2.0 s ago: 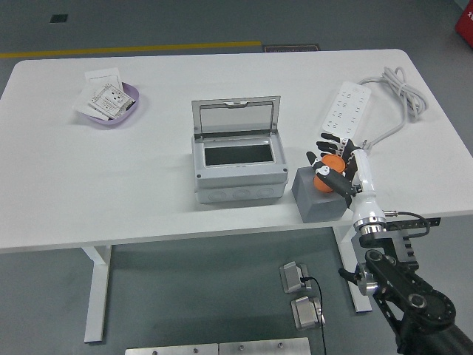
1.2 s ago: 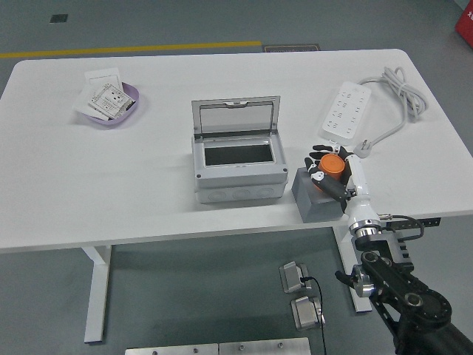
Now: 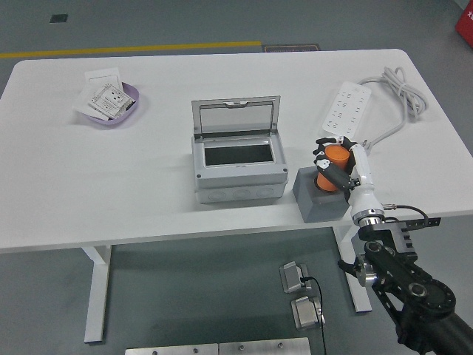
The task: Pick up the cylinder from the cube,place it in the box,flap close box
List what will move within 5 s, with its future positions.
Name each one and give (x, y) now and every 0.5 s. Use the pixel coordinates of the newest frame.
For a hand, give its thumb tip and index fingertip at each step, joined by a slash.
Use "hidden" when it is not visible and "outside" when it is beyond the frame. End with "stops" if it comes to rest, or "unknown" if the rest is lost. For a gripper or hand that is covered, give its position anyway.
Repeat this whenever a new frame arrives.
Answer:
orange cylinder: (333, 168) (324, 143) (268, 131) (238, 136) (232, 138) (235, 140) (237, 142) (238, 141) (241, 143) (241, 153) (235, 155)
white and black robot hand: (319, 155)/(316, 142) (306, 135)/(302, 119) (247, 130)/(240, 115) (217, 142)/(208, 131) (211, 147)/(203, 136) (215, 149)/(206, 138) (219, 153)/(210, 143) (219, 152)/(210, 142) (220, 152)/(208, 131) (213, 166)/(211, 131) (215, 158)/(214, 126)

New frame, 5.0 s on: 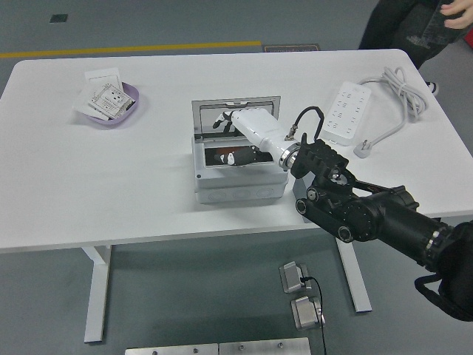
transparent box flap: (236, 116) (236, 116) (236, 116) (236, 116) (235, 117) (236, 127) (237, 142) (238, 148) stops
white and black robot hand: (215, 158)/(214, 126) (230, 141)/(233, 109) (213, 87)/(222, 44) (225, 103)/(239, 71) (217, 121)/(222, 90) (208, 142)/(206, 109) (211, 154)/(209, 121) (242, 148)/(243, 114) (290, 117)/(300, 81) (386, 98)/(408, 74) (418, 95)/(431, 81)
human hand: (441, 8)/(445, 24) (231, 104)/(239, 115) (224, 112)/(229, 127) (222, 108)/(228, 127) (220, 110)/(228, 126) (222, 117)/(230, 128) (220, 117)/(229, 129) (220, 104)/(233, 107) (96, 41)/(118, 40) outside outside

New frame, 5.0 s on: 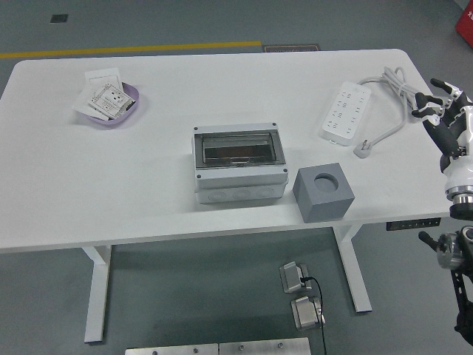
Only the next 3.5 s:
white and black robot hand: (418, 95)/(431, 81) (425, 91)/(420, 85) (422, 90)/(414, 86) (421, 89)/(412, 83) (418, 90)/(408, 82) (414, 90)/(402, 83) (410, 90)/(399, 85) (409, 92)/(398, 86)

